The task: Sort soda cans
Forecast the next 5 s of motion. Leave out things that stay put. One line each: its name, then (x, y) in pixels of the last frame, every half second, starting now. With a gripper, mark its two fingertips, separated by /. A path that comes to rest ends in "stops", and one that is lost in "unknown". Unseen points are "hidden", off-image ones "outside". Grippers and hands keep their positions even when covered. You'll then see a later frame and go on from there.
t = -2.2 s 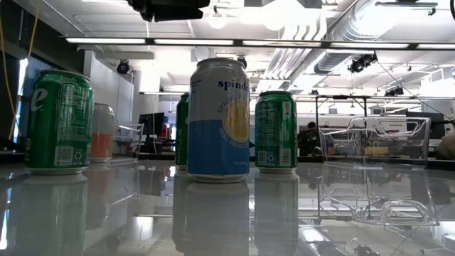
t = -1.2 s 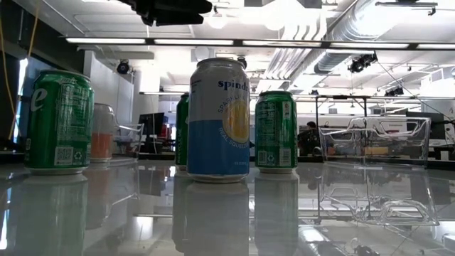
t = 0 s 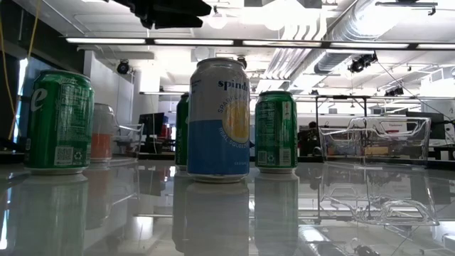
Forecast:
robot's left gripper: (203, 23)/(210, 13) (201, 24)/(208, 10) (198, 19)/(203, 2) (197, 18)/(203, 1) (197, 18)/(203, 1) (196, 21)/(201, 4) (196, 23)/(200, 7) (196, 22)/(201, 5) (198, 16)/outside stops
robot's right gripper: outside (282, 47)/(282, 63) (262, 103)/(266, 106) (268, 95)/(270, 101) (262, 93)/(267, 100) (269, 119)/(270, 121) outside outside outside outside outside

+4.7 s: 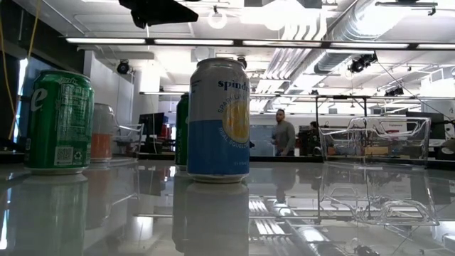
robot's left gripper: (198, 17)/outside (198, 18)/outside (198, 18)/(204, 0) (198, 18)/(204, 0) (198, 18)/(204, 0) (199, 19)/(205, 1) (193, 30)/(199, 16) (178, 54)/(185, 44) stops
robot's right gripper: outside outside outside outside outside outside (285, 31)/(283, 44) (217, 83)/(227, 90) (223, 113)/(233, 116) (220, 123)/(229, 125) (260, 72)/(264, 77)

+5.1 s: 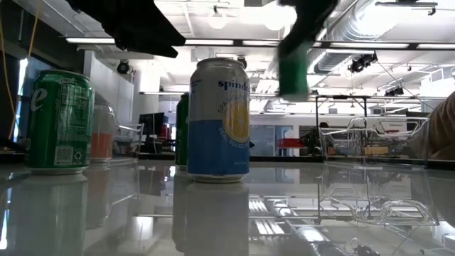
green Sprite can: (293, 71) (450, 3) hidden hidden hidden hidden hidden hidden hidden hidden hidden
robot's left gripper: (178, 55)/(184, 45) (178, 55)/(184, 45) (179, 54)/(186, 43) (179, 53)/(186, 43) (179, 52)/(186, 42) (180, 51)/(187, 41) (180, 50)/(188, 40) (181, 51)/(187, 40) (156, 52)/(161, 42) (151, 53)/(157, 44) (151, 53)/(157, 44)
robot's right gripper: (285, 50)/(286, 58) outside/(450, 2) outside outside outside outside outside outside/(363, 17) (205, 42)/(210, 58) (179, 84)/(187, 99) (178, 70)/(186, 87)

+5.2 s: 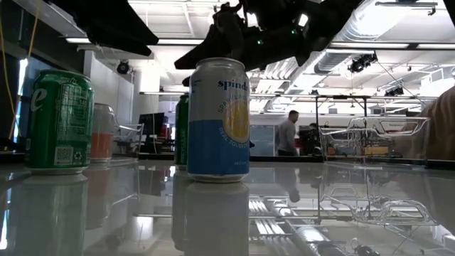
robot's right gripper: (176, 65)/(184, 82) (181, 82)/(190, 94) (182, 103)/(193, 111) (197, 72)/(205, 81) outside outside outside outside outside outside outside

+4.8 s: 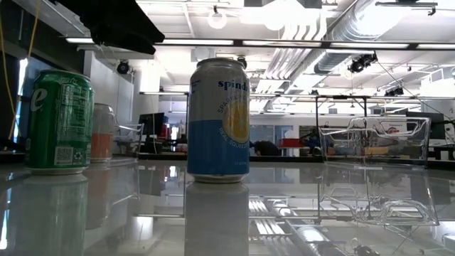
green Sprite can: (60, 122) (60, 122) (60, 122) (60, 122) (60, 122) (62, 122) (68, 122) (133, 75) (233, 92) (286, 122) (287, 127)
robot's left gripper: (156, 52)/(163, 41) (156, 51)/(163, 41) (156, 52)/(163, 42) (90, 32)/(62, 8) (57, 72)/(23, 55) (79, 102)/(56, 91) (86, 104)/(67, 97) (130, 63)/(117, 52) (246, 60)/(245, 57) (286, 101)/(287, 102) (285, 92)/(286, 87)
robot's right gripper: outside outside outside (220, 7)/(218, 33) outside/(230, 33) outside/(238, 26) outside outside outside outside/(370, 21) (362, 25)/(357, 41)

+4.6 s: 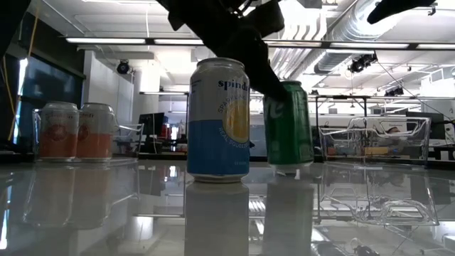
robot's left gripper: (286, 101)/(288, 101) (286, 79)/(286, 71) (212, 32)/(210, 20) (183, 24)/(182, 19) (180, 18)/(179, 13) (180, 18)/(179, 13) (178, 20)/(177, 15) stops
robot's right gripper: outside/(369, 21) (351, 28)/(348, 42) (275, 46)/(271, 72) (273, 80)/(267, 94) (277, 83)/(269, 96) (272, 94)/(268, 101) (275, 111)/(271, 115) (287, 122)/(281, 128) (278, 115)/(274, 122) (284, 106)/(279, 115) (285, 117)/(277, 122)

